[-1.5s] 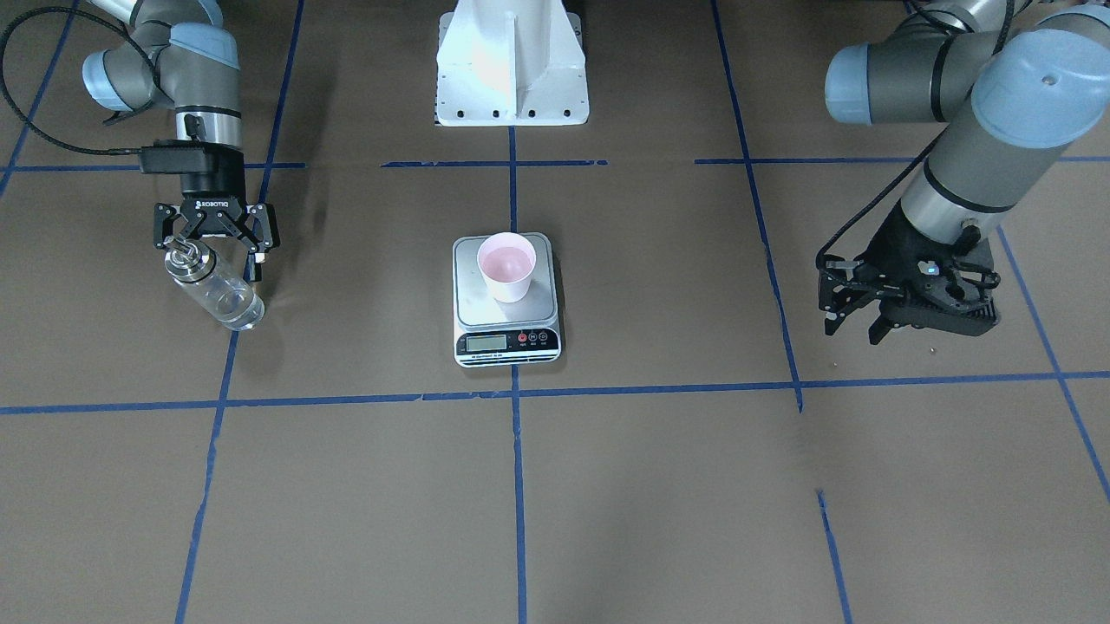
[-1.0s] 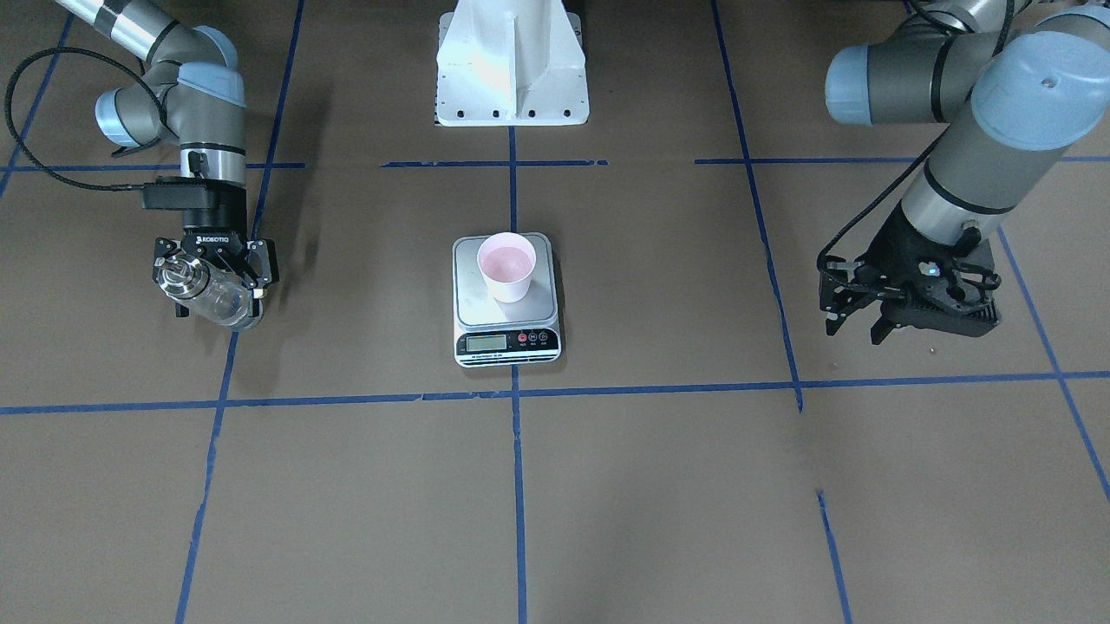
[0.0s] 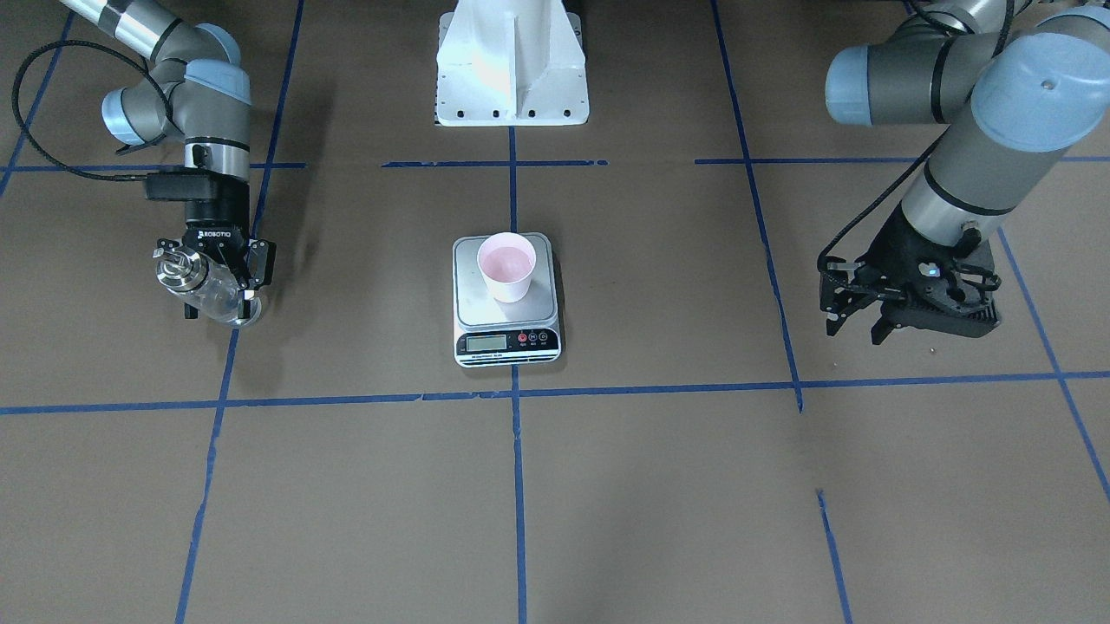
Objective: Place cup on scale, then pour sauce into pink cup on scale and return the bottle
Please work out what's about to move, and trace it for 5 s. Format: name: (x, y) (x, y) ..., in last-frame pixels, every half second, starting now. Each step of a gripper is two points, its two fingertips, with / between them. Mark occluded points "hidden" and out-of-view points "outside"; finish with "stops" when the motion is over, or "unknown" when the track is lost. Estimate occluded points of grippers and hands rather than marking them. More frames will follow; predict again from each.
clear glass bottle with metal spout: (206, 284) (227, 279) (248, 274) (278, 268) (315, 261) (346, 257) (373, 254) (393, 250) stops
robot's left gripper: (871, 338)/(829, 330) (870, 337)/(829, 329) (871, 337)/(830, 329) (871, 337)/(830, 329) (873, 337)/(832, 329) (900, 340)/(856, 330) stops
robot's right gripper: (241, 320)/(195, 320) (246, 317)/(198, 317) (272, 314)/(221, 315) (307, 309)/(256, 309) (333, 304)/(282, 302) (361, 293)/(317, 286) (377, 291)/(340, 280) (388, 288)/(358, 274) (375, 291)/(355, 275) (370, 288)/(360, 272) (373, 285)/(370, 270)

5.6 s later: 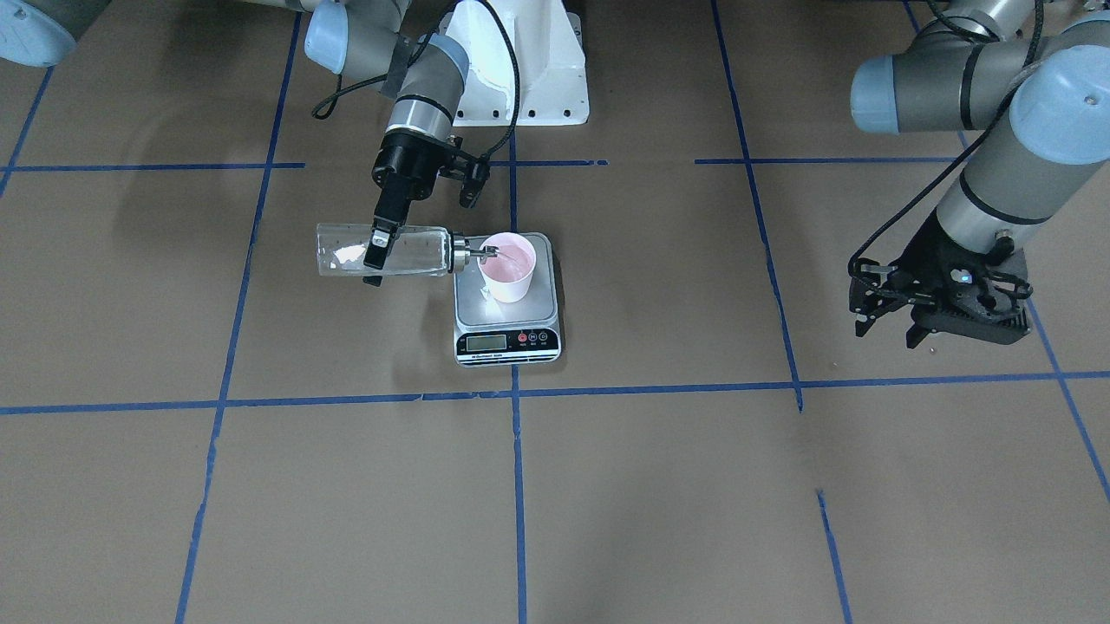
clear glass bottle with metal spout: (397, 250) (396, 250) (396, 250) (395, 248) (394, 246) (367, 245) (336, 245) (303, 251) (268, 262) (246, 270) (239, 276)
robot's right gripper: (371, 284)/(372, 269) (371, 284)/(372, 269) (369, 284)/(371, 269) (378, 284)/(369, 268) (388, 285)/(359, 271) (394, 281)/(349, 276) (356, 284)/(306, 283) (305, 291)/(256, 292) (282, 300)/(234, 299) (273, 308)/(226, 307) (265, 315)/(217, 313)

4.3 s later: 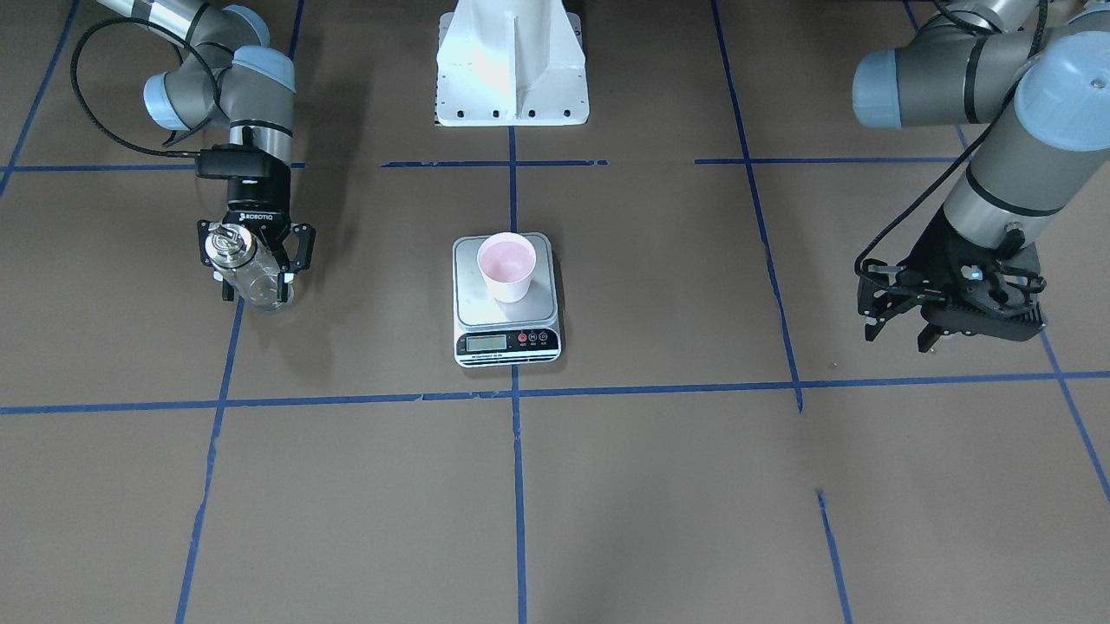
clear glass bottle with metal spout: (250, 267) (243, 273) (236, 280) stops
robot's left gripper: (917, 346)/(868, 335) (917, 346)/(868, 336) (916, 346)/(867, 336) (915, 347)/(866, 336) (916, 346)/(867, 335) (917, 345)/(867, 335) (918, 345)/(869, 334) (921, 347)/(871, 336) (983, 364)/(931, 350) outside/(1079, 366) outside
robot's right gripper: (277, 305)/(230, 304) (268, 312)/(220, 311) (264, 316)/(216, 314) (265, 311)/(201, 311) (284, 284)/(221, 288) (269, 259)/(206, 263) (214, 230)/(146, 236) (154, 253)/(82, 258) (38, 323)/outside outside outside

